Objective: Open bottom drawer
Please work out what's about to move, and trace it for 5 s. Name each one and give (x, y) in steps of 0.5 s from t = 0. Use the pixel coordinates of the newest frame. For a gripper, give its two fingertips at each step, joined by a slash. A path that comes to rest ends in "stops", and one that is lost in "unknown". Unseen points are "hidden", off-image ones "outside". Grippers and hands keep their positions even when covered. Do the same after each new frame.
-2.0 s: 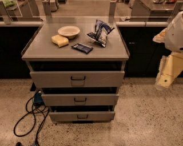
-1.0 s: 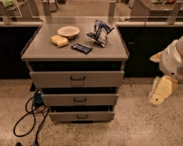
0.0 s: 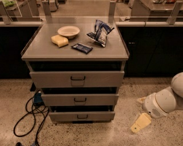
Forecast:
robot gripper with yellow fingers: (137, 100)/(131, 131) (133, 104)/(128, 135) (110, 120)/(107, 143) (86, 134)/(85, 145) (79, 135)/(78, 145) (81, 131)/(79, 145) (93, 123)/(87, 145) (102, 113)/(95, 137) (103, 109)/(96, 132) (103, 108)/(93, 133) (106, 106)/(97, 135)

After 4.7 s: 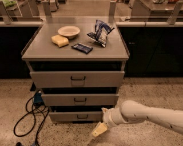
robot gripper with yellow fingers: (102, 108)/(92, 135) (109, 105)/(99, 135) (114, 105)/(104, 134) (118, 106)/(109, 134) (118, 108)/(110, 133) (117, 111)/(109, 133) (117, 113)/(110, 134) (114, 115)/(109, 136) (108, 117)/(105, 139) (103, 118)/(101, 140) (100, 116)/(97, 139)

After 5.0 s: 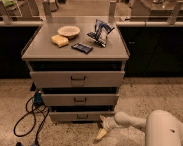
robot gripper with yellow fingers: (100, 116)/(97, 139) (100, 114)/(95, 137) (100, 111)/(94, 134) (99, 109)/(92, 131) (99, 106)/(92, 124) (103, 107)/(96, 127) (105, 108)/(98, 126) (105, 109)/(98, 123) (104, 110)/(99, 120) (104, 111)/(100, 119) (104, 111)/(100, 118)

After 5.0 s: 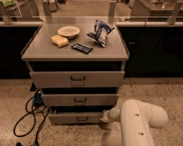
grey drawer with black handle: (82, 115) (81, 116) (81, 117) (81, 118) (81, 120) (81, 122) (81, 123) (81, 124) (81, 125) (80, 126) (80, 127)
robot gripper with yellow fingers: (104, 111)/(100, 118) (102, 113)/(100, 119) (102, 114)/(100, 120) (102, 115)/(100, 121) (103, 118)/(101, 125) (103, 122)/(101, 128) (103, 124)/(101, 131) (104, 126)/(102, 132) (104, 127)/(102, 134) (104, 129)/(102, 136) (105, 131)/(103, 138)

